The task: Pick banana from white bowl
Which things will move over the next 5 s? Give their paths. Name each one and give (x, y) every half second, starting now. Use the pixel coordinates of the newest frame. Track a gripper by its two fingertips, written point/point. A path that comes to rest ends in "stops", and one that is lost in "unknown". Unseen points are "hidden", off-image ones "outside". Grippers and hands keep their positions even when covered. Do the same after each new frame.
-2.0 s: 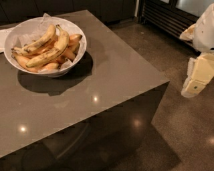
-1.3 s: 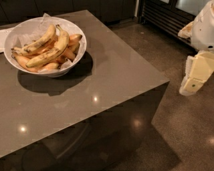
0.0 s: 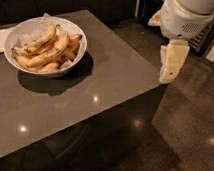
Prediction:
robot gripper: (164, 82)/(149, 24) (147, 75)/(126, 22) (141, 72)/(118, 19) (134, 67)/(109, 15) (127, 62)/(98, 10) (120, 57)/(87, 7) (112, 54)/(78, 7) (103, 51)/(68, 9) (93, 49)/(61, 12) (87, 48)/(59, 17) (83, 48)/(58, 22)

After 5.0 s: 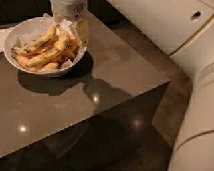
robot gripper: (83, 48)/(58, 22) (79, 49)/(55, 27) (76, 50)/(56, 31) (76, 50)/(56, 33) (76, 51)/(55, 34) (72, 49)/(51, 33) (70, 48)/(49, 34) (69, 50)/(49, 36) (71, 52)/(51, 40) (71, 54)/(53, 42) (71, 55)/(54, 44)

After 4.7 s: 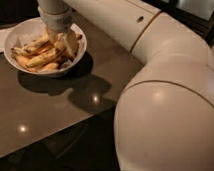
spotted yellow banana: (53, 51) (53, 51) (53, 51) (54, 52) (55, 52) (56, 52) (55, 49) (55, 46) (55, 42) (54, 37) (55, 37)
robot gripper: (72, 55)/(53, 43) (71, 56)/(54, 45) (71, 56)/(55, 46) (70, 56)/(57, 46) (70, 55)/(58, 47) (70, 55)/(59, 46) (69, 51)/(58, 42) (68, 48)/(57, 38) (68, 44)/(58, 35) (68, 41)/(58, 31) (69, 42)/(59, 31)

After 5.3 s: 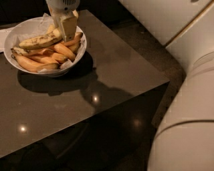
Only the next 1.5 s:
spotted yellow banana: (53, 35) (58, 37) (62, 39) (66, 38)
robot gripper: (68, 41)/(58, 29) (74, 43)/(64, 30) (79, 46)/(69, 33) (82, 45)/(72, 32)

